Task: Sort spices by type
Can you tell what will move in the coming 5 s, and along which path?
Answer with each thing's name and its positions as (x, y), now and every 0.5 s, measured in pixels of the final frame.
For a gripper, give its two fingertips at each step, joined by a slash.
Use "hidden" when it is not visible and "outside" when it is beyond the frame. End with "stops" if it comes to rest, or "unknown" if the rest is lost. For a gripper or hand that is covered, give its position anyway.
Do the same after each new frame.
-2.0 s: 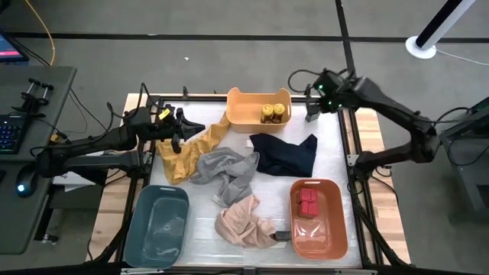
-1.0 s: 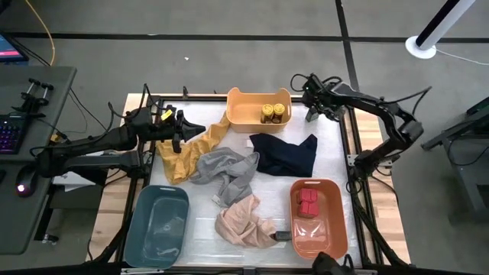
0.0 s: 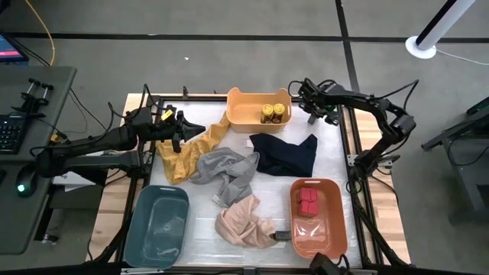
green spice jar: (314, 117) (317, 118) (310, 110) (280, 112) (242, 135) (198, 173) (173, 202) (181, 205) stops
robot's left gripper: (206, 129)/(206, 129) (206, 129)/(206, 129) (206, 124)/(206, 124) (213, 117)/(213, 117) (208, 108)/(209, 110) (195, 108)/(196, 112) (190, 117)/(189, 121) (182, 144)/(182, 145) (177, 163)/(177, 163) (144, 188)/(144, 188) (129, 201)/(129, 201)
robot's right gripper: (312, 111)/(325, 118) (317, 116)/(323, 117) (320, 109)/(326, 109) (293, 106)/(298, 104) (245, 139)/(248, 136) (202, 176)/(205, 171) (180, 202)/(182, 196) (187, 207)/(188, 200) stops

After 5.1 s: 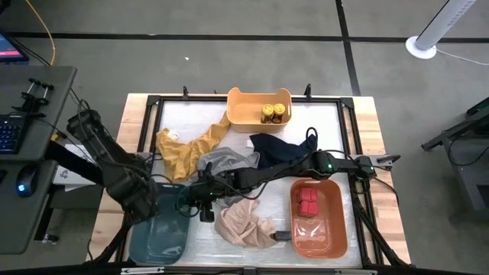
green spice jar: (181, 205) (181, 205) (181, 205) (181, 205) (181, 205) (181, 205) (182, 204) (185, 203) (188, 201) stops
teal plastic bin: (160, 224) (160, 224) (160, 224) (160, 224) (160, 224) (161, 224) (165, 224) (171, 223) (173, 222) stops
robot's left gripper: (128, 202)/(128, 202) (127, 211)/(127, 211) (130, 216)/(130, 216) (131, 218)/(131, 218) (132, 220)/(132, 220) (133, 221)/(133, 221) (139, 221)/(139, 221) (149, 219)/(149, 219) (160, 220)/(160, 220) (150, 203)/(150, 203) (137, 209)/(137, 209)
robot's right gripper: (189, 204)/(189, 197) (189, 204)/(189, 197) (189, 204)/(189, 197) (189, 204)/(189, 197) (189, 204)/(189, 197) (189, 204)/(189, 197) (189, 205)/(189, 198) (195, 205)/(195, 198) (201, 202)/(201, 195) stops

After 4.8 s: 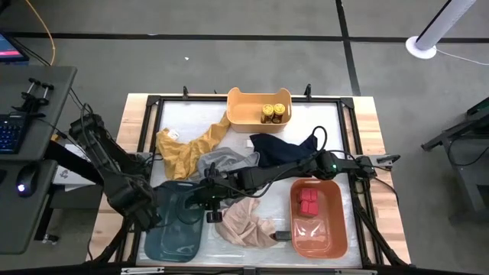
teal plastic bin: (175, 222) (176, 222) (183, 221) (187, 219) stops
robot's left gripper: (138, 206)/(138, 206) (143, 221)/(143, 221) (155, 226)/(155, 226) (159, 221)/(159, 221) (160, 221)/(160, 221) (154, 218)/(154, 218) (161, 204)/(161, 204) (170, 201)/(170, 201) (174, 200)/(174, 200) (174, 200)/(174, 200) (176, 196)/(176, 196)
robot's right gripper: (199, 203)/(198, 196) (200, 203)/(200, 196) (204, 203)/(204, 196) (204, 200)/(205, 191) (206, 197)/(207, 189) (200, 190)/(204, 177) (224, 203)/(226, 187) (271, 243)/(272, 226) (277, 241)/(279, 225) (276, 242)/(277, 226) (278, 246)/(278, 240)

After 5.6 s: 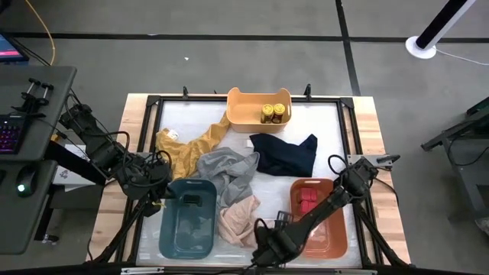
robot's left gripper: (177, 196)/(177, 196) (179, 193)/(179, 193) (179, 192)/(179, 192) (181, 190)/(181, 190) (181, 190)/(181, 190) (181, 189)/(181, 189) (197, 197)/(197, 197) (205, 215)/(205, 215) (219, 190)/(219, 190) (222, 183)/(222, 183) (222, 183)/(222, 183)
robot's right gripper: (278, 245)/(281, 232) (280, 248)/(281, 245) (279, 241)/(279, 241) (274, 248)/(274, 248) (272, 246)/(272, 246) (278, 236)/(278, 236) (271, 223)/(271, 223) (272, 224)/(272, 224) (278, 227)/(278, 227) (276, 218)/(276, 218) (276, 221)/(276, 221)

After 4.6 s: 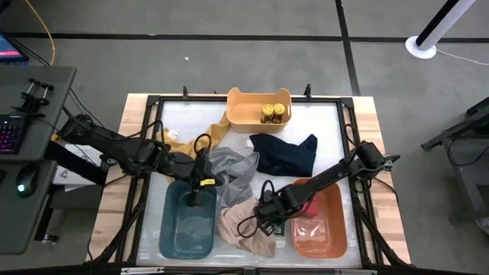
green spice jar: (279, 227) (277, 225) (267, 208) (262, 186) hidden hidden hidden hidden hidden hidden hidden
robot's left gripper: (222, 183)/(222, 183) (222, 183)/(222, 183) (222, 183)/(222, 183) (223, 179)/(223, 179) (223, 177)/(223, 177) (223, 178)/(223, 178) (219, 173)/(219, 173) (219, 173)/(219, 173) (225, 172)/(225, 172) (228, 167)/(227, 172) (227, 160)/(220, 178)
robot's right gripper: (275, 219)/(275, 219) (275, 219)/(275, 219) (267, 202)/(267, 202) (264, 178)/(264, 178) (263, 168)/(263, 168) (257, 173)/(270, 171) (253, 175)/(269, 176) (251, 177)/(266, 178) (263, 177)/(268, 175) (262, 185)/(265, 180) (251, 185)/(254, 180)

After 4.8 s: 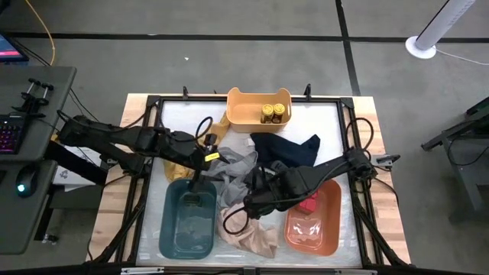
green spice jar: hidden hidden hidden (212, 169) (188, 195) (187, 212) stops
robot's left gripper: (229, 164)/(224, 180) (225, 161)/(218, 179) (230, 164)/(224, 182) (215, 158)/(214, 163) (178, 200)/(176, 205) (186, 211)/(185, 216) (188, 205)/(186, 212) (184, 204)/(181, 217) (209, 160)/(209, 170) (211, 134)/(211, 135) (201, 146)/(201, 146)
robot's right gripper: (255, 188)/(258, 183) (235, 183)/(238, 177) (227, 177)/(229, 171) (230, 178)/(234, 164) (257, 175)/(261, 162) (257, 174)/(261, 160) (257, 176)/(261, 162) (257, 177)/(261, 163) (260, 183)/(263, 169) (294, 173)/(300, 165) (281, 168)/(281, 168)

